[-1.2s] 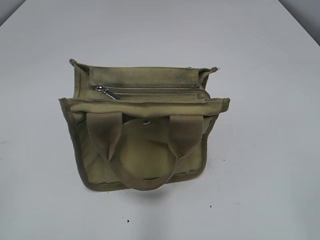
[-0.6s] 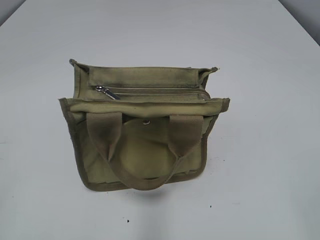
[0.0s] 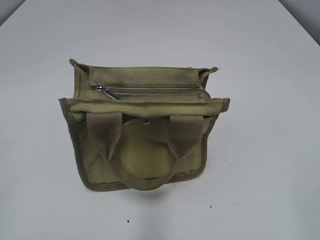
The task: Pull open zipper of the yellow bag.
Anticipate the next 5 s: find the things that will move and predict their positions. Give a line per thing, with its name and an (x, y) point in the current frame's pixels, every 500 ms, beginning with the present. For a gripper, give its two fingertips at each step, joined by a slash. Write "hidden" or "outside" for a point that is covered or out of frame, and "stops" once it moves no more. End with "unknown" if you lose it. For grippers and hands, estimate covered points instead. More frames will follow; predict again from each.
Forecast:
robot's left gripper: outside outside outside/(7, 44) (78, 82)/(93, 66) (96, 81)/(109, 66) (103, 69)/(104, 68) (104, 66)/(105, 65) (105, 68)/(105, 67) stops
robot's right gripper: outside outside outside (211, 76)/(234, 54) (130, 67)/(148, 44) (112, 81)/(123, 64) (108, 83)/(119, 67) (113, 97)/(117, 89) (123, 99)/(123, 99) (208, 102)/(208, 102) (229, 99)/(233, 97)

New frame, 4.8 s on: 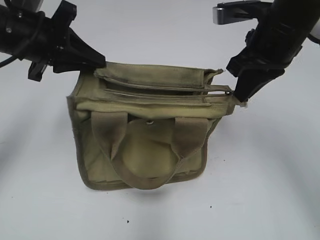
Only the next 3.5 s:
robot's left gripper: (107, 67)/(108, 66) (66, 55)/(79, 48) outside outside stops
robot's right gripper: (239, 101)/(239, 101) (238, 90)/(262, 82) (315, 191)/outside outside outside outside outside outside

